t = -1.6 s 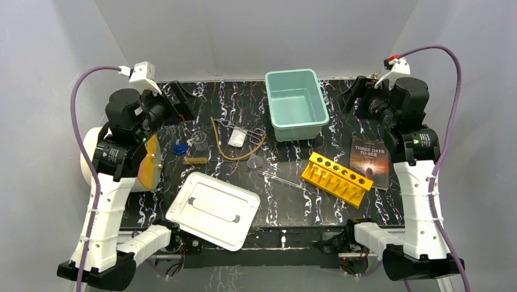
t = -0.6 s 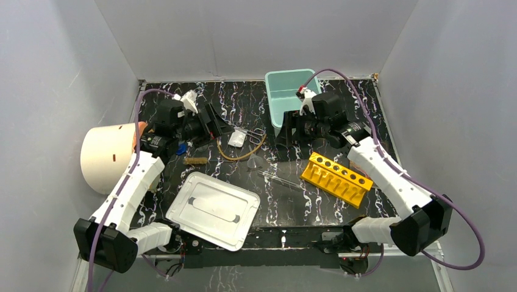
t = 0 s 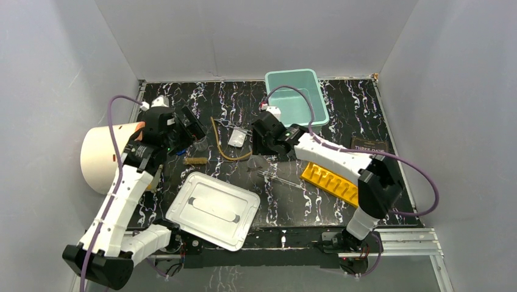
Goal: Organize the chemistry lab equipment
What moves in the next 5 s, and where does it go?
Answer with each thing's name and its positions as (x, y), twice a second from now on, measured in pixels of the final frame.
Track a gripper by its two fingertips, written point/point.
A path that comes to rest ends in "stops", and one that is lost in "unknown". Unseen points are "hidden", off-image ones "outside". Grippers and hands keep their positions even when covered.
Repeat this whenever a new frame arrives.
amber rubber tube: (233, 146) (233, 146) (233, 146) (233, 146) (233, 146) (230, 131) (256, 104) (301, 87) (299, 97) (292, 110) (292, 113)
clear plastic funnel: (255, 161) (255, 161) (254, 161) (254, 161) (255, 161) (251, 161) (241, 160) (237, 158) (242, 160) (251, 160) (256, 160)
robot's left gripper: (185, 142)/(207, 128) (162, 139)/(186, 123) (150, 136)/(174, 119) (152, 140)/(176, 123) (153, 141)/(177, 124) (155, 141)/(178, 125) (165, 141)/(187, 125) (173, 141)/(194, 126) (173, 142)/(195, 126) (178, 147)/(199, 132) (180, 147)/(201, 132)
robot's right gripper: (255, 150)/(267, 150) (231, 144)/(242, 140) (219, 148)/(226, 144) (221, 156)/(227, 152) (224, 153)/(224, 153) (218, 132)/(218, 132) (247, 72)/(247, 72) (297, 50)/(297, 50) (288, 89)/(288, 89) (285, 112)/(285, 112) (279, 115)/(280, 115)

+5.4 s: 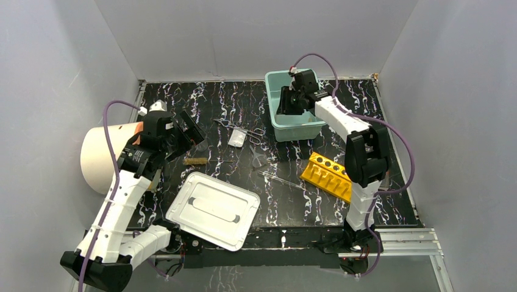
clear glass beaker: (199, 140) (199, 140) (199, 140) (199, 140) (199, 140) (201, 138) (220, 120) (240, 102) (260, 86) (288, 91) (295, 96)
clear plastic funnel: (258, 160) (248, 160) (242, 161) (243, 161) (250, 161) (255, 161) (251, 161) (247, 161) (244, 161) (247, 161) (253, 161)
robot's left gripper: (183, 147)/(204, 133) (183, 146)/(205, 134) (155, 136)/(179, 118) (137, 126)/(161, 106) (137, 128)/(161, 110) (143, 129)/(168, 112) (135, 126)/(161, 109) (132, 131)/(157, 113) (163, 134)/(186, 121) (201, 120)/(222, 112) (211, 115)/(231, 108)
robot's right gripper: (278, 112)/(285, 113) (269, 103)/(282, 102) (220, 142)/(237, 136) (191, 141)/(209, 132) (195, 146)/(212, 139) (194, 143)/(206, 136) (193, 143)/(204, 136) (200, 128)/(212, 122) (264, 79)/(279, 77) (291, 86)/(305, 86) (290, 97)/(303, 97)

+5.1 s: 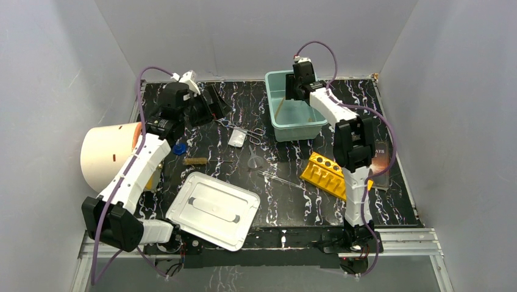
test tube brush: (202, 161) (202, 161) (202, 161) (202, 161) (202, 161) (202, 161) (202, 161) (203, 160) (206, 153) (207, 133) (235, 97)
robot's left gripper: (211, 115)/(231, 108) (207, 109)/(229, 106) (208, 105)/(231, 102) (206, 97)/(229, 93) (195, 92)/(219, 82) (168, 92)/(192, 77) (157, 95)/(182, 78) (163, 94)/(187, 77) (164, 95)/(188, 79) (164, 95)/(188, 79) (159, 87)/(184, 71)
robot's right gripper: (291, 95)/(304, 95) (292, 94)/(305, 94) (291, 95)/(303, 95) (291, 94)/(308, 93) (273, 75)/(291, 73) (229, 105)/(242, 99) (211, 151)/(219, 143) (214, 162)/(219, 154) (214, 161)/(216, 158) (216, 158)/(216, 158) (221, 122)/(221, 122)

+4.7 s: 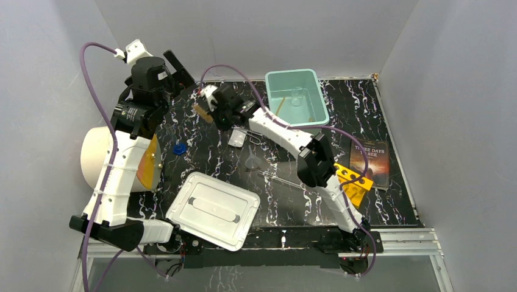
test tube brush: (208, 119) (260, 76) (273, 88) (281, 99) (284, 104) (286, 109) stops
robot's left gripper: (160, 88)/(184, 72) (159, 87)/(184, 71) (174, 95)/(198, 82) (181, 99)/(204, 85) (182, 100)/(205, 86) (189, 106)/(211, 92) (217, 136)/(230, 129) (224, 141)/(236, 136) (227, 146)/(234, 141) (231, 143)/(231, 143) (223, 142)/(224, 142)
robot's right gripper: (219, 127)/(219, 127) (265, 91)/(265, 91) (289, 95)/(289, 95) (280, 114)/(280, 114) (275, 115)/(280, 115) (276, 101)/(284, 101) (275, 108)/(283, 108) (272, 107)/(280, 106) (270, 105)/(278, 104) stops

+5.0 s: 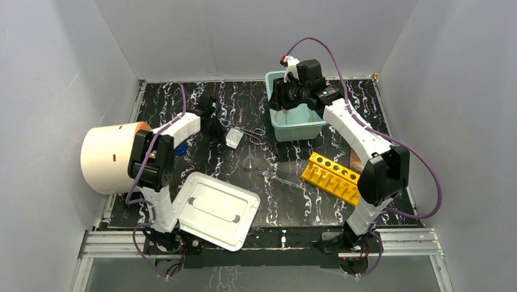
small white packet: (233, 138) (227, 123) (233, 107) (238, 90) (243, 74) (267, 76) (276, 89) (281, 106) (283, 117) stops
robot's left gripper: (225, 142)/(225, 142) (221, 129)/(222, 128) (226, 93)/(227, 92) (233, 82)/(233, 82) (233, 83)/(233, 83) (220, 100)/(231, 86) (211, 110)/(225, 96) (208, 113)/(224, 100) (206, 112)/(222, 101) (202, 114)/(219, 103) (175, 100)/(196, 84)
robot's right gripper: (267, 105)/(275, 103) (260, 104)/(268, 104) (251, 91)/(262, 100) (244, 78)/(249, 88) (244, 73)/(245, 75) (257, 77)/(257, 77) (297, 85)/(297, 85) (279, 116)/(279, 116) (280, 112)/(282, 112) (275, 97)/(285, 97) (237, 99)/(251, 92)

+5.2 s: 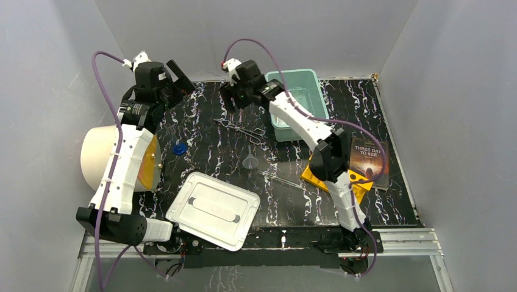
metal crucible tongs: (242, 131) (242, 131) (242, 131) (242, 131) (242, 131) (243, 131) (248, 118) (243, 114) (239, 114) stops
robot's left gripper: (170, 99)/(191, 83) (172, 101)/(192, 85) (176, 104)/(196, 87) (178, 108)/(198, 91) (180, 108)/(200, 92) (183, 114)/(203, 98) (192, 119)/(209, 101) (202, 110)/(215, 92) (216, 105)/(223, 90) (225, 96)/(225, 95) (231, 88)/(231, 88)
robot's right gripper: (228, 107)/(241, 99) (231, 129)/(244, 120) (234, 135)/(243, 129) (237, 133)/(241, 131) (233, 132)/(238, 128) (238, 127)/(238, 127) (244, 115)/(244, 115) (237, 105)/(237, 105) (233, 109)/(233, 109) (230, 110)/(230, 110) (231, 103)/(238, 101)

